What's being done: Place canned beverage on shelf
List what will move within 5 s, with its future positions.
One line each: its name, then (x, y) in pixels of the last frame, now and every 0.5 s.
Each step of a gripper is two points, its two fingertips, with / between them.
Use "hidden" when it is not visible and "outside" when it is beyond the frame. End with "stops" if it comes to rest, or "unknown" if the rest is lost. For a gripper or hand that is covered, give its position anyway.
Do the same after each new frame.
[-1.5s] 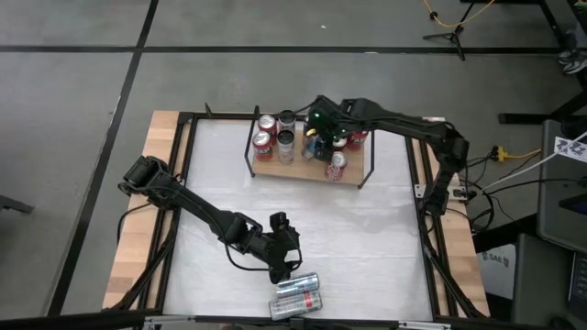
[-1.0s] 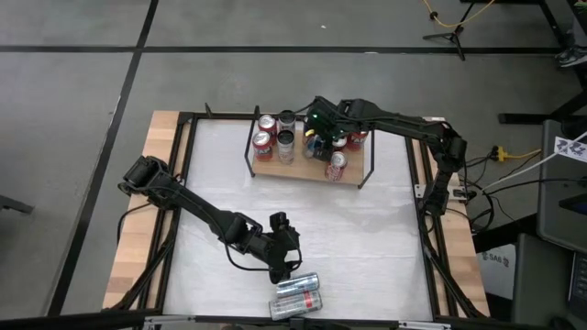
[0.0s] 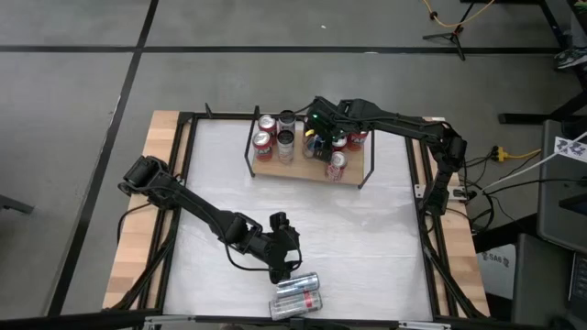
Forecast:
robot's left gripper: (300, 236)/(302, 261) (300, 236)/(302, 261) (300, 236)/(302, 261) (300, 236)/(302, 261) (300, 245)/(302, 269) (290, 264)/(292, 290) (285, 274)/(288, 299) (282, 272)/(286, 296) (284, 269)/(286, 293) (282, 270)/(285, 295) (283, 261)/(287, 284)
robot's right gripper: (316, 146)/(320, 133) (316, 146)/(320, 133) (315, 148)/(320, 132) (315, 149)/(320, 133) (320, 147)/(324, 130) (324, 182)/(324, 163) (324, 224)/(318, 203) (318, 243)/(309, 221) stops

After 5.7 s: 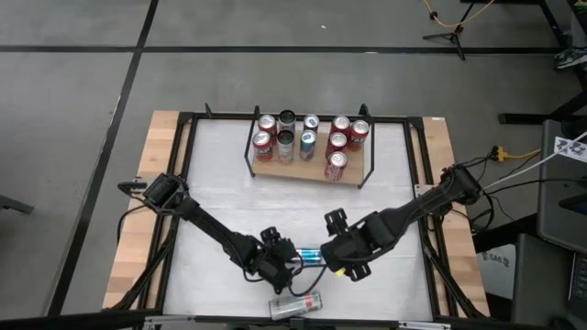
slim blue and silver can: (304, 257) (305, 256) (304, 256) (300, 256) (295, 256) (292, 258) (287, 262) (278, 269) (232, 242) (220, 240) (216, 245)
robot's left gripper: (287, 246)/(294, 267) (288, 245)/(294, 266) (288, 252)/(291, 265) (289, 251)/(292, 265) (288, 247)/(291, 262) (287, 248)/(290, 262) (284, 251)/(287, 266) (265, 260)/(268, 273) (226, 250)/(233, 261) (218, 235)/(226, 247) (212, 243)/(218, 256)
robot's right gripper: (338, 257)/(330, 236) (334, 248)/(328, 228) (325, 254)/(319, 234) (317, 255)/(312, 234) (317, 255)/(312, 234) (316, 257)/(311, 236) (312, 259)/(307, 239) (321, 253)/(316, 233) (324, 249)/(318, 229) stops

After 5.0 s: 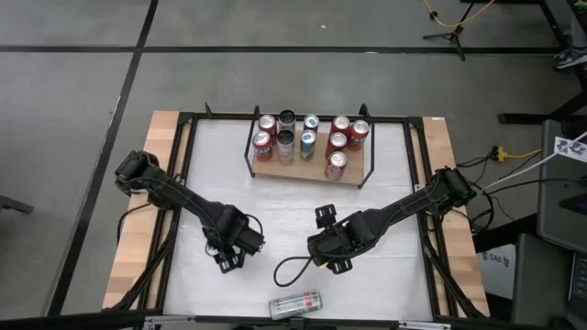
robot's left gripper: (212, 243)/(218, 256) (203, 252)/(206, 266) (206, 248)/(209, 264) (206, 247)/(209, 264) (206, 247)/(209, 264) (206, 247)/(209, 264) (205, 247)/(210, 266) (202, 247)/(215, 262) (203, 248)/(218, 261) (204, 250)/(216, 260) (224, 239)/(233, 250)
robot's right gripper: (324, 249)/(318, 229) (324, 249)/(318, 229) (324, 249)/(318, 229) (324, 249)/(318, 229) (324, 249)/(318, 229) (324, 249)/(318, 229) (324, 249)/(318, 229) (324, 249)/(318, 229) (324, 249)/(318, 229) (325, 248)/(320, 228) (341, 242)/(336, 220)

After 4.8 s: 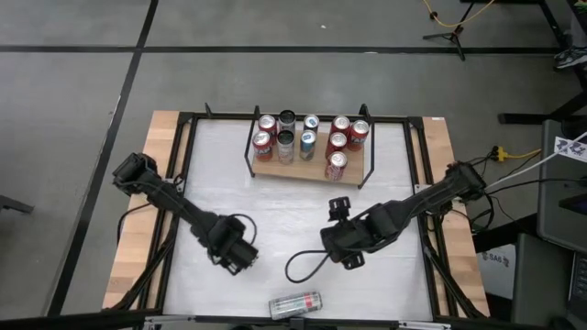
robot's left gripper: (211, 248)/(221, 258) (246, 213)/(253, 224) (287, 186)/(291, 198) (282, 184)/(283, 197) (283, 184)/(284, 198) (286, 184)/(287, 199) (286, 183)/(288, 201) (278, 177)/(280, 197) (258, 178)/(261, 201) (236, 198)/(242, 217) (247, 212)/(252, 230)
robot's right gripper: (333, 244)/(329, 223) (351, 234)/(349, 212) (351, 238)/(349, 216) (349, 241)/(346, 219) (348, 242)/(345, 220) (348, 242)/(345, 220) (347, 240)/(344, 218) (334, 235)/(333, 212) (315, 213)/(314, 192) (296, 201)/(295, 180) (288, 198)/(286, 179)

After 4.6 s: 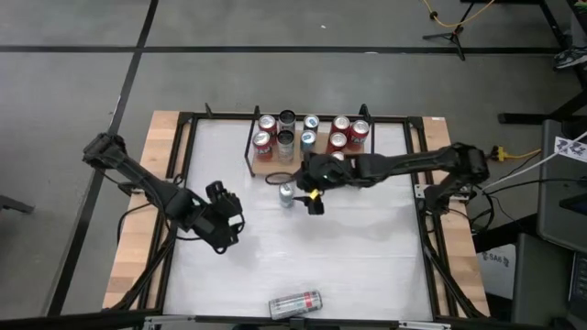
slim blue and silver can: (286, 195) (286, 195) (286, 195) (287, 194) (299, 180) (310, 161) (309, 157) (309, 160) stops
robot's left gripper: (238, 201)/(243, 221) (249, 213)/(254, 231) stops
robot's right gripper: (292, 199)/(291, 179) (287, 199)/(285, 180) (284, 203)/(282, 185) (284, 200)/(282, 186) (297, 189)/(296, 175) (306, 163)/(308, 150) (305, 162)/(307, 150) (305, 165)/(307, 152) (305, 167)/(308, 150) (303, 162)/(307, 145) (308, 167)/(309, 148)

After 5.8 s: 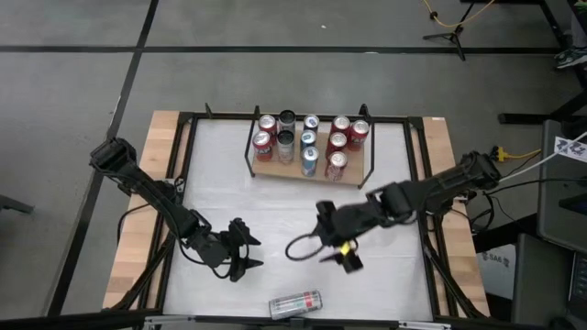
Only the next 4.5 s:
tall silver can with red label: (295, 305) (295, 305) (295, 305) (295, 305) (295, 305) (295, 305) (295, 305) (293, 302) (289, 295) (284, 282)
robot's right gripper: (320, 260)/(310, 238) (330, 308)/(319, 283) (320, 321)/(310, 296) (313, 322)/(305, 298) (307, 321)/(302, 299) (311, 313)/(306, 291) (311, 311)/(307, 290) (309, 305)/(305, 284) (306, 301)/(304, 283) (298, 290)/(298, 273)

